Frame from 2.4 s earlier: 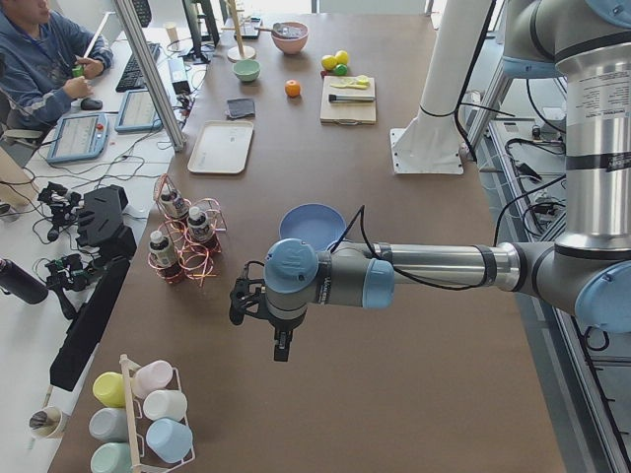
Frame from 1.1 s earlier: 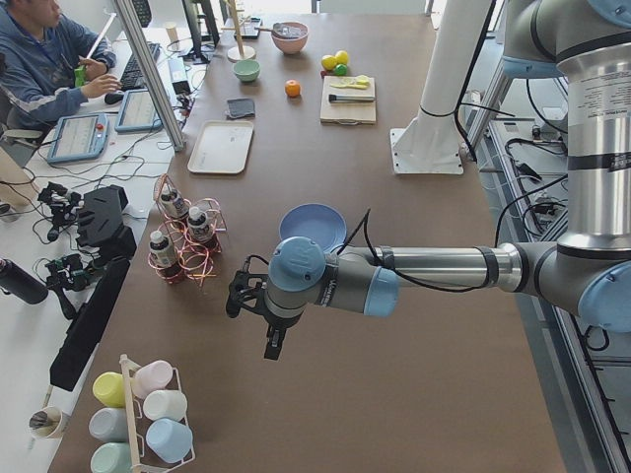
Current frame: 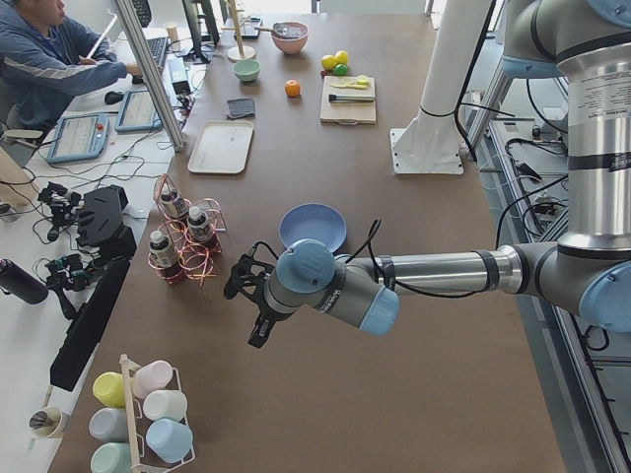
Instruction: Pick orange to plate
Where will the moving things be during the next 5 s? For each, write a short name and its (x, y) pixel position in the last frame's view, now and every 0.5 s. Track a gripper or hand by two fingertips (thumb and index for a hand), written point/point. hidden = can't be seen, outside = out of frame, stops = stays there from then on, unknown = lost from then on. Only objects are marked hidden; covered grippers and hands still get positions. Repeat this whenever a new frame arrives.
blue plate: (313, 229) (313, 229) (313, 229) (313, 229) (313, 229) (313, 229) (311, 226) (307, 219) (304, 207) (302, 183) (300, 159)
green-handled stick: (95, 49) (93, 51) (92, 52) (93, 53) (95, 54) (98, 56) (100, 59) (101, 62) stops
hand on the left: (137, 65)/(144, 70) (120, 79)/(128, 84) (116, 83)/(126, 88) (113, 79)/(116, 81) (98, 76)/(82, 72) (99, 76)/(84, 72) (101, 76)/(85, 72) stops
hand on the right: (80, 58)/(87, 64) (79, 59)/(85, 66) (79, 59)/(84, 67) (81, 59)/(86, 66) (85, 58)/(90, 65) (89, 60)/(93, 67) (93, 62)/(97, 69) (99, 65)/(102, 72) stops
robot's left gripper: (255, 336)/(271, 300) (239, 297)/(256, 266) (258, 282)/(270, 255) (282, 275)/(292, 250) (295, 273)/(304, 249) (300, 269)/(308, 250) (303, 266)/(310, 250) (305, 257)/(306, 256) (287, 227)/(287, 226) (281, 178)/(281, 177) (293, 162)/(293, 161)
robot's right gripper: (317, 5)/outside (309, 6)/outside (303, 24)/(302, 17) (302, 30)/(302, 22) stops

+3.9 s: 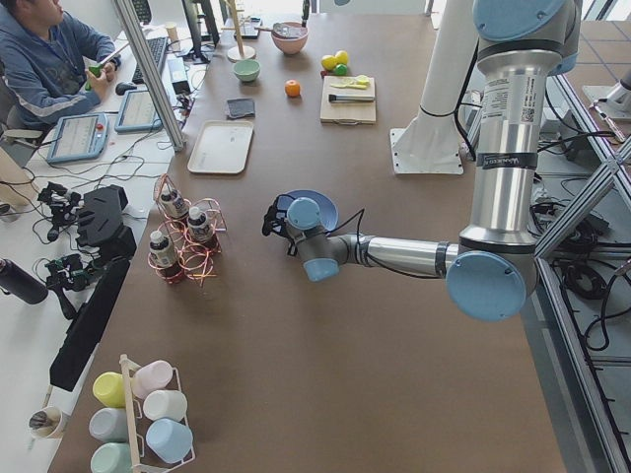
blue plate: (305, 214) (303, 190) (300, 166) (299, 146) stops
robot's left gripper: (294, 242)/(294, 241) (278, 189)/(278, 188) (291, 163)/(292, 162) (293, 163)/(293, 161) (281, 179)/(286, 161) (262, 221)/(273, 198) (254, 299)/(272, 270) (270, 344)/(282, 311) stops
robot's right gripper: (302, 30)/(302, 23) (302, 30)/(302, 23) (302, 30)/(302, 23) (302, 31)/(301, 23) (293, 40)/(293, 32) (281, 71)/(283, 62) (282, 83)/(283, 74) (287, 91)/(287, 81) (290, 97)/(290, 86) (288, 96)/(289, 88) (282, 107)/(286, 99)

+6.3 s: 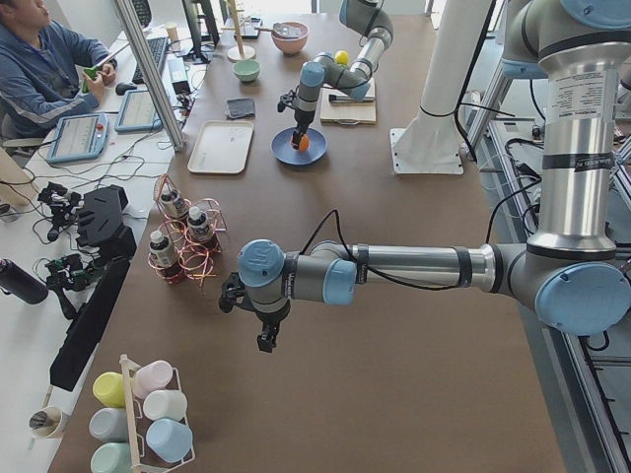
hand on the left: (100, 77)/(85, 74) (100, 77)/(85, 74) (100, 77)/(85, 74) (100, 77)/(85, 74) (99, 77)/(85, 75) (99, 78)/(86, 77) (101, 78)/(98, 81) (102, 78)/(106, 84) stops
robot's left gripper: (272, 344)/(283, 310) (272, 344)/(283, 311) (274, 347)/(284, 314) (276, 352)/(286, 318) (276, 353)/(286, 318) (275, 352)/(285, 318) (276, 354)/(286, 320) (279, 358)/(288, 323) (278, 361)/(288, 326) stops
robot's right gripper: (294, 149)/(300, 139) (294, 149)/(300, 138) (274, 125)/(279, 113) (264, 72)/(266, 62) (283, 34)/(280, 24) (299, 16)/(296, 7) (311, 14)/(309, 6) stops

